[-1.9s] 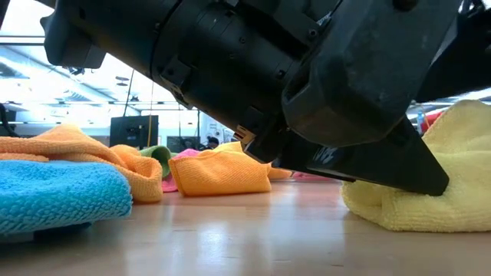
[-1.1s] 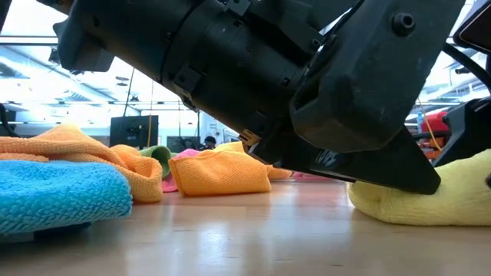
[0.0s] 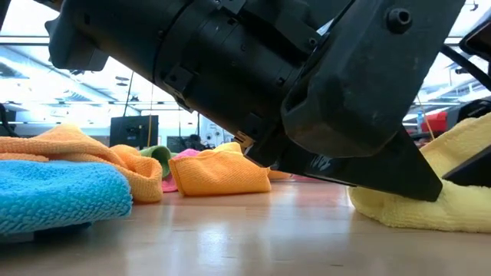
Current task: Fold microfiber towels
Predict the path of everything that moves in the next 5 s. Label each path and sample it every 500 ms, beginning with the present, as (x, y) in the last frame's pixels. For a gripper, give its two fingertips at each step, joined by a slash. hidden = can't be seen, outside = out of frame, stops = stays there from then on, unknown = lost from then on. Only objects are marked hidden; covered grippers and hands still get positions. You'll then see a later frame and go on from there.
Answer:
robot's left gripper: (387, 184)/(436, 191) (387, 185)/(435, 193) (387, 186)/(436, 193) (387, 187)/(435, 195) (387, 187)/(435, 195) (385, 187)/(432, 196) stops
robot's right gripper: (448, 215)/(411, 192) (428, 110)/(397, 115) (461, 196)/(434, 184) (458, 144)/(429, 150) (464, 145)/(433, 153) (457, 91)/(415, 109) (480, 74)/(420, 98) (455, 180)/(412, 164) (478, 185)/(424, 169) (446, 146)/(415, 148) (443, 197)/(431, 200)

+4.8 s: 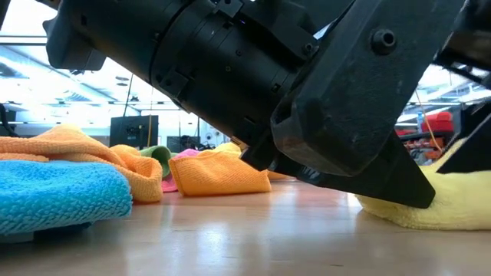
yellow microfiber towel: (440, 192) (440, 189) (443, 190) (443, 178) (440, 174) (440, 177) (437, 179) (437, 178) (437, 178) (437, 179) (440, 161)
robot's left gripper: (384, 188)/(428, 198) (384, 188)/(428, 198) (385, 191)/(427, 202) (387, 166)/(420, 186) (412, 117)/(452, 143) (402, 172)/(437, 176) (397, 186)/(427, 192) (395, 189)/(423, 195) (394, 190)/(422, 195) (404, 188)/(433, 191) (402, 145)/(423, 145)
robot's right gripper: (438, 184)/(423, 187) (455, 174)/(444, 186) (480, 193)/(462, 204) (462, 143)/(444, 165) (466, 120)/(444, 144) outside/(467, 90) outside/(472, 102) outside/(442, 155) outside/(433, 148) outside/(436, 163) (481, 178)/(460, 165)

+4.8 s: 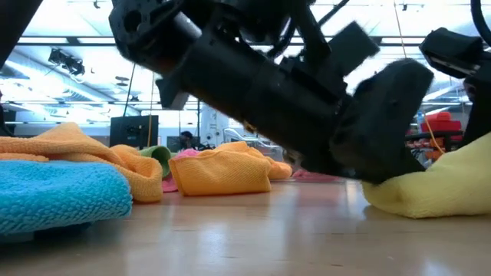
yellow microfiber towel: (437, 181) (443, 130) (406, 83) (365, 52) (316, 84) (294, 106) (272, 128) (259, 133) (257, 114) (258, 92) (264, 78)
robot's left gripper: (408, 180)/(434, 183) (367, 141)/(381, 143) (365, 91)/(376, 89) (370, 79)/(383, 73) (346, 78)/(348, 79) (250, 107)/(249, 107) (198, 96)/(197, 96) (179, 72)/(178, 72) (191, 73)/(190, 72) (216, 70)/(219, 69) (233, 60)/(242, 61)
robot's right gripper: (478, 200)/(444, 178) outside/(475, 117) (478, 31)/(460, 33) (357, 63)/(356, 60) (325, 85)/(324, 80) (290, 97)/(290, 93) (265, 126)/(265, 121) (263, 148)/(263, 143) (265, 133)/(263, 128) (270, 93)/(267, 90) (274, 85)/(271, 83)

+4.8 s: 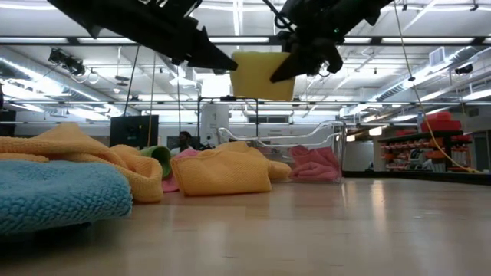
yellow microfiber towel: (262, 76) (266, 81) (265, 79) (263, 76) (261, 72) (258, 76) (260, 85) (269, 98) (266, 118) (264, 137) (265, 146)
robot's left gripper: (230, 65)/(238, 66) (240, 51)/(248, 48) (255, 69)/(265, 72) (251, 82)/(259, 86) (253, 83)/(258, 85) (255, 84)/(256, 85) (246, 91)/(247, 92) (258, 105)/(259, 108) (257, 122)/(256, 125) (254, 130)/(253, 133) (255, 138)/(252, 141)
robot's right gripper: (270, 81)/(267, 79) (275, 86)/(271, 84) (271, 82)/(268, 81) (269, 77)/(266, 76) (269, 77)/(266, 75) (278, 82)/(273, 80) (294, 60)/(292, 58) (309, 71)/(309, 69) (322, 76)/(323, 74) (318, 74)/(320, 72) (316, 72)/(318, 70)

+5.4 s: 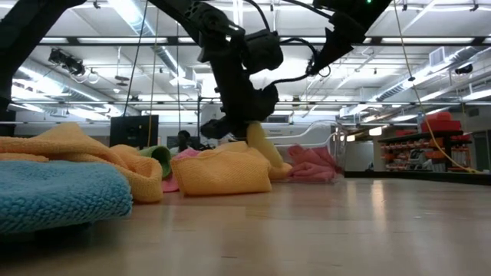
yellow microfiber towel: (264, 145) (269, 127) (269, 127) (266, 137) (262, 147) (259, 149) (255, 150) (253, 149) (258, 144) (268, 146) (268, 146)
clear plastic bin: (280, 153) (277, 153) (274, 153) (269, 153) (265, 153) (262, 153) (259, 153) stops
folded pink towel bundle: (313, 164) (310, 164) (306, 164) (300, 164) (295, 164) (293, 164) stops
crumpled orange towel: (245, 162) (244, 162) (240, 161) (234, 161) (228, 160) (226, 160) stops
robot's left gripper: (251, 145)/(249, 147) (262, 122)/(261, 124) (261, 121)/(260, 124) (255, 137)/(252, 140) (253, 142)/(250, 145) (245, 145)/(241, 147) (242, 146)/(237, 148) (246, 140)/(234, 145) (239, 133)/(223, 139) (241, 120)/(236, 123) (282, 115)/(286, 117)
robot's right gripper: (314, 71)/(317, 69) (314, 71)/(316, 69) (314, 71)/(316, 69) (315, 70)/(317, 69) (314, 70)/(316, 68) (314, 70)/(316, 69) (314, 70)/(316, 68) (313, 70)/(315, 68) (314, 70)/(315, 68) (309, 88)/(309, 85) (332, 79)/(332, 75)

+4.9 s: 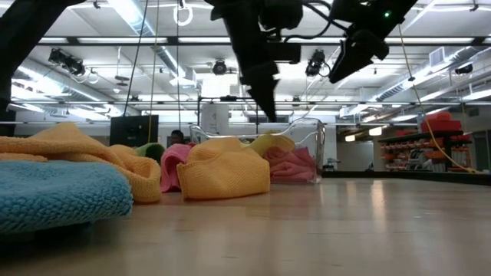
yellow microfiber towel: (268, 146) (268, 146) (265, 147) (261, 149) (254, 149) (248, 150) (245, 153) (242, 157) (241, 157) (250, 149) (251, 150)
robot's left gripper: (275, 118)/(276, 120) (289, 126)/(298, 132) (281, 139)/(286, 148) (276, 147)/(276, 147) (259, 144)/(259, 144) (250, 146)/(251, 146) (234, 157)/(237, 159) (225, 157)/(235, 165) (223, 143)/(232, 150) (243, 125)/(249, 129) (245, 140)/(248, 143)
robot's right gripper: (331, 83)/(330, 79) (342, 85)/(341, 81) (342, 89)/(342, 85) (342, 89)/(342, 85) (342, 89)/(342, 86) (350, 107)/(351, 104) (353, 108)/(352, 106) stops

